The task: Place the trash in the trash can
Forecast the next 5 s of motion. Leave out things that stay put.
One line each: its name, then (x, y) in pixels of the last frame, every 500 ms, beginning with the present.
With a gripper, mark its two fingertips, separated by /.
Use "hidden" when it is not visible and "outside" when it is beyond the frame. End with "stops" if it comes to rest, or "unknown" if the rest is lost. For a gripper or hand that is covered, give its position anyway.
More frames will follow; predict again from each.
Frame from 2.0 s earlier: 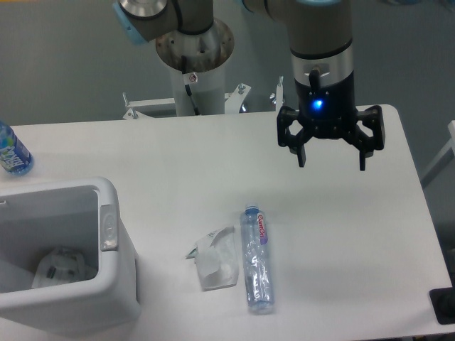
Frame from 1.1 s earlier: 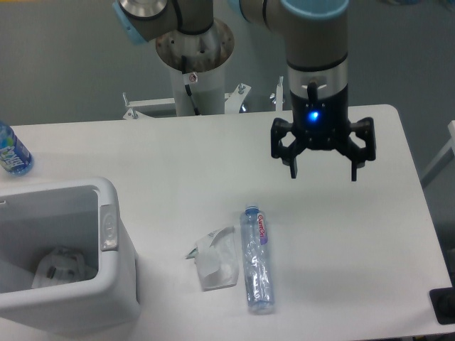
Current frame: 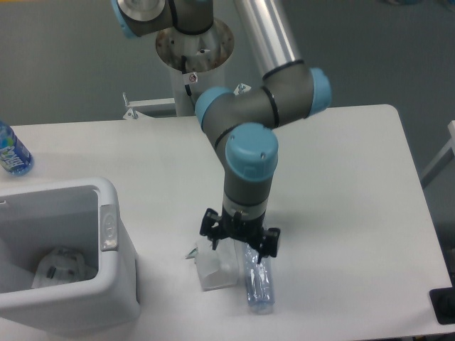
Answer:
crumpled white plastic wrapper: (215, 259) (215, 259) (216, 259) (219, 263) (221, 274) (227, 283) (222, 275) (169, 244) (94, 243) (64, 250) (75, 256)
gripper: (260, 260)/(219, 247) (242, 267)/(204, 253) (228, 270)/(198, 261) (213, 265)/(213, 265) (212, 267)/(212, 267) (210, 272)/(210, 272) (216, 268)/(216, 268) (158, 228)/(158, 228) (78, 228)/(78, 228) (37, 237)/(37, 237) (63, 255)/(11, 232)

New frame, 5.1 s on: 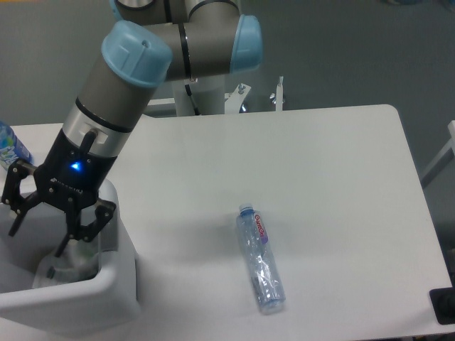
crumpled white plastic wrapper: (77, 256) (86, 253) stops
gripper: (66, 254)/(8, 229) (148, 250)/(84, 233) (264, 246)/(203, 249) (303, 253)/(246, 260) (319, 281)/(268, 287) (302, 290)/(258, 294) (290, 289)/(249, 293) (288, 286)/(248, 290) (290, 286)/(252, 291) (288, 286)/(252, 291) (285, 287)/(253, 291)

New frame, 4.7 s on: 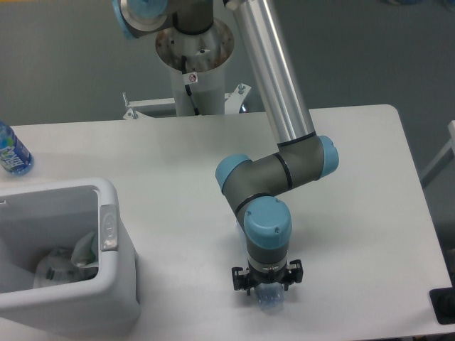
clear plastic bottle with red label: (261, 259) (262, 259) (262, 259) (264, 261) (271, 266) (280, 271) (298, 265) (301, 252) (241, 230) (146, 238) (73, 263)
gripper: (287, 287)/(252, 291) (284, 287)/(255, 291) (283, 288)/(257, 291) (285, 291)/(259, 294) (287, 294)/(262, 297) (307, 303)/(277, 309) (339, 296)/(304, 302) (348, 280)/(308, 286) (290, 254)/(247, 257) (148, 266)/(98, 260) (58, 305)/(8, 296)

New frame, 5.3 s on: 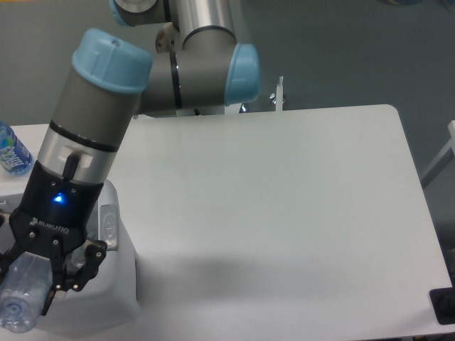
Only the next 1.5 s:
crumpled white plastic wrapper: (86, 252) (77, 265) stops
clear plastic bottle with red label: (32, 277) (80, 256) (90, 266) (90, 266)
gripper: (43, 312)/outside (51, 289)/outside (185, 261)/(111, 257) (294, 216)/(231, 214)

